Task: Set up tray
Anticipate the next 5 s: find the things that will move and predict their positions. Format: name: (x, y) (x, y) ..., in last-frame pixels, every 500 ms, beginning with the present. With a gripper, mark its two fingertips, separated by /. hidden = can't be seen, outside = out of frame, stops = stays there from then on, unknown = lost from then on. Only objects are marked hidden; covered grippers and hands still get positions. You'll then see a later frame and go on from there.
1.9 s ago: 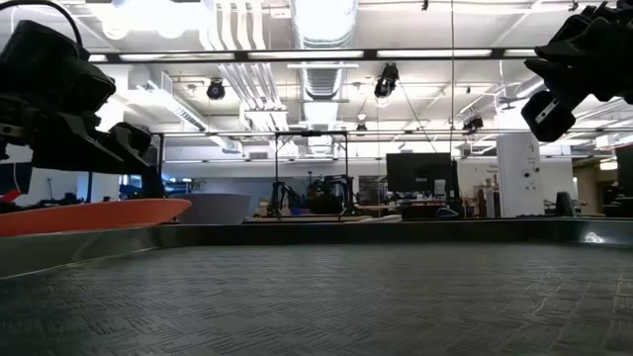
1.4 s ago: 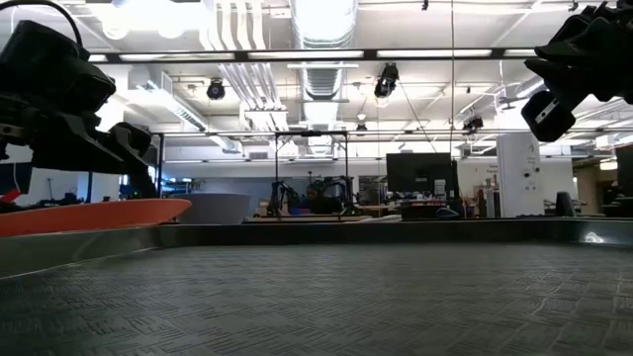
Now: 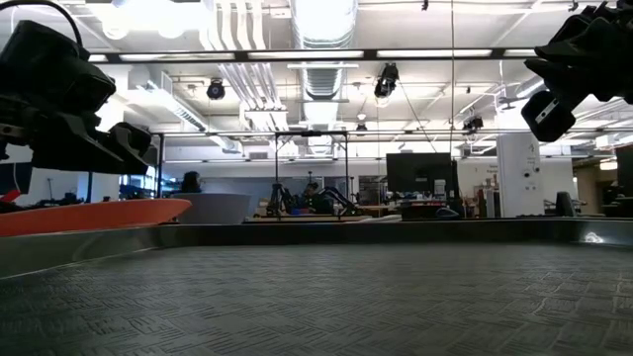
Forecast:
robot's left gripper: (138, 181)/(120, 179) (138, 181)/(120, 179) (138, 181)/(120, 179) (138, 181)/(120, 179) (156, 169)/(142, 169) (170, 126)/(167, 107) (170, 133)/(170, 112) (184, 72)/(184, 50) (198, 33)/(195, 10) (218, 60)/(218, 38) (203, 42)/(201, 21)
robot's right gripper: (521, 64)/(517, 70) (521, 64)/(517, 70) (521, 64)/(517, 70) (521, 64)/(517, 70) (519, 65)/(514, 71) (479, 92)/(479, 97) (479, 86)/(479, 91) (476, 90)/(476, 95) (470, 88)/(470, 93) (447, 110)/(451, 123) (393, 127)/(407, 152)

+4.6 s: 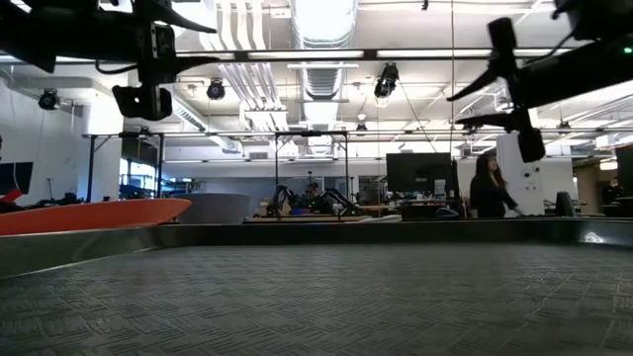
robot's left gripper: (216, 56)/(216, 35) (195, 53)/(194, 33) (160, 122)/(168, 109) (162, 116)/(167, 113) (146, 111)/(144, 106) (122, 122)/(119, 117) (87, 146)/(86, 141) (67, 157)/(67, 151) (90, 173)/(90, 167) (96, 172)/(96, 166) (96, 172)/(96, 166)
robot's right gripper: (439, 107)/(444, 125) (378, 127)/(393, 152) (366, 137)/(383, 158) (367, 138)/(384, 159) (367, 139)/(384, 159) (346, 141)/(362, 164) (279, 150)/(291, 177) (209, 164)/(223, 191) (171, 178)/(186, 205) (168, 201)/(184, 223) (176, 212)/(176, 213)

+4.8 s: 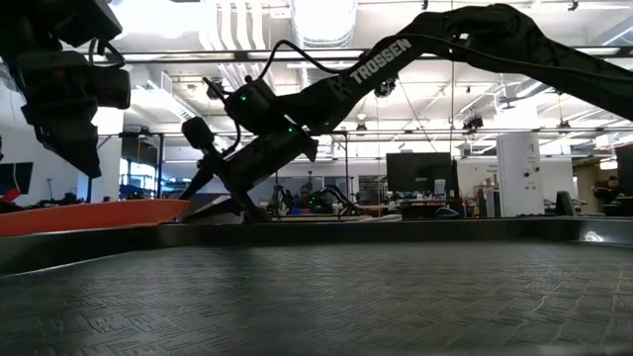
orange plate: (85, 218) (96, 220) (147, 213) (154, 209) (115, 223) (91, 231) stops
robot's left gripper: (96, 172)/(96, 166) (119, 148)/(119, 140) (125, 145)/(126, 138) (125, 145)/(126, 138) (112, 142)/(112, 133) (89, 107)/(90, 102) (67, 98)/(68, 98) (41, 53)/(42, 52) outside outside outside
robot's right gripper: (172, 208)/(179, 217) (191, 205)/(191, 205) (231, 195)/(232, 196) (225, 182)/(236, 188) (212, 159)/(233, 173) (265, 172)/(279, 180) (267, 176)/(278, 183) (263, 158)/(273, 170) (231, 131)/(245, 151) (81, 60)/(118, 110) (6, 93)/(55, 150)

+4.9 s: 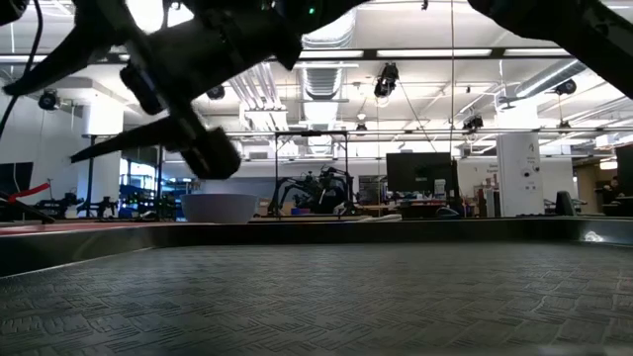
pink mug: hidden hidden (38, 194) (44, 191) (39, 187) (60, 187) (127, 183) (193, 180) (215, 184) (207, 192) (206, 194)
robot's right gripper: (18, 100)/(69, 156) (11, 98)/(59, 151) (20, 107)/(66, 157) (34, 122)/(63, 154) (44, 128)/(45, 128) (50, 126)/(50, 126) (130, 96)/(130, 96) (224, 126)/(224, 126) (214, 125)/(214, 125) (208, 136)/(210, 136) (212, 86)/(220, 91)

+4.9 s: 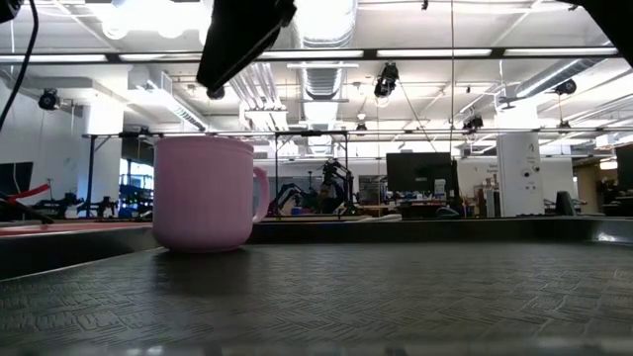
orange plate: (91, 231) (91, 231) (91, 231) (91, 231) (91, 231) (91, 231) (91, 230) (89, 223) (102, 187) (153, 103) (245, 40)
robot's left gripper: outside outside outside (67, 178)/(48, 188) (65, 216)/(51, 230) (73, 231)/(63, 249) (74, 248)/(72, 252) (77, 228)/(76, 229) (97, 170)/(97, 170) (132, 63)/(132, 64) outside
robot's right gripper: (206, 91)/(211, 94) (234, 51)/(248, 61) (267, 75)/(277, 79) (288, 110)/(295, 106) (272, 117)/(282, 113) (273, 119)/(283, 115) (276, 121)/(286, 116) (277, 116)/(289, 113) (281, 63)/(295, 64) (310, 17)/(325, 21) outside

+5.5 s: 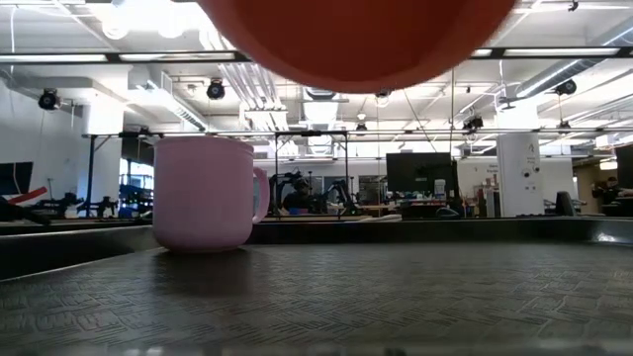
orange plate: (356, 5) (426, 51) (443, 101) (442, 138) (440, 206) (435, 271) stops
robot's left gripper: outside outside (336, 46)/(336, 46) (293, 60)/(292, 60) (257, 55)/(188, 38) outside outside (129, 52)/(133, 35) (158, 86)/(172, 75) (185, 127)/(188, 131) (209, 153)/(209, 157)
robot's right gripper: outside outside outside outside outside outside outside (364, 33)/(389, 46) (289, 92)/(305, 108) (266, 125)/(280, 139) (342, 85)/(354, 91)

